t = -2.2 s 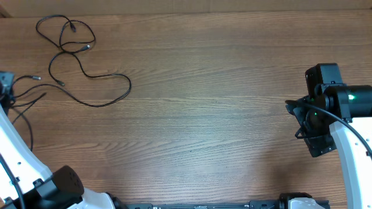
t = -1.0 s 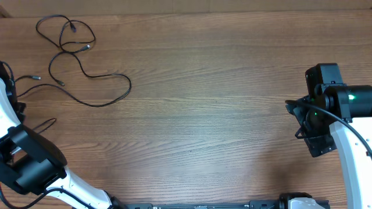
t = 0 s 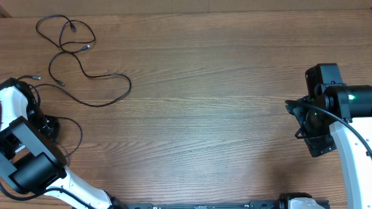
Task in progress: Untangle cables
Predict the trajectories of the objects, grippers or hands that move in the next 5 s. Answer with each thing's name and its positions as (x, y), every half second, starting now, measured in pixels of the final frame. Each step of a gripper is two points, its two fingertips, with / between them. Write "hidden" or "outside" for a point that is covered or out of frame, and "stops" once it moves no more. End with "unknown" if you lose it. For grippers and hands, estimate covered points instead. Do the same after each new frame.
robot's left gripper: (48, 154)/(56, 141) (46, 146)/(63, 121) (111, 103)/(140, 92) (125, 106)/(159, 103) (104, 142)/(140, 138) (107, 144)/(142, 139) stops
robot's right gripper: (296, 116)/(314, 147) (296, 116)/(314, 147) (296, 116)/(314, 147) (296, 116)/(314, 147) (285, 115)/(306, 145) (292, 129)/(317, 157) (305, 166)/(332, 186) (305, 166)/(332, 186) (311, 165)/(338, 187) (283, 135)/(317, 138) (262, 128)/(294, 118)

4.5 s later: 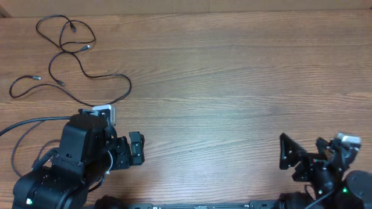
robot's right gripper: (283, 135)/(317, 138) (262, 128)/(294, 118) (256, 125)/(287, 112) (262, 119)/(293, 112) (260, 119)/(290, 113) (261, 119)/(291, 113) stops

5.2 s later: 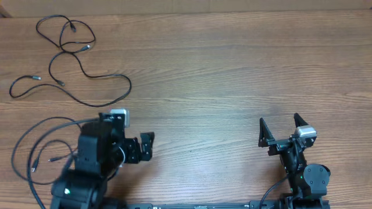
robot's left gripper: (123, 134)/(152, 135) (121, 138)/(150, 142) (123, 135)/(151, 142) (116, 125)/(147, 133) (111, 122)/(142, 129) (105, 120)/(136, 124) (97, 123)/(128, 122) stops

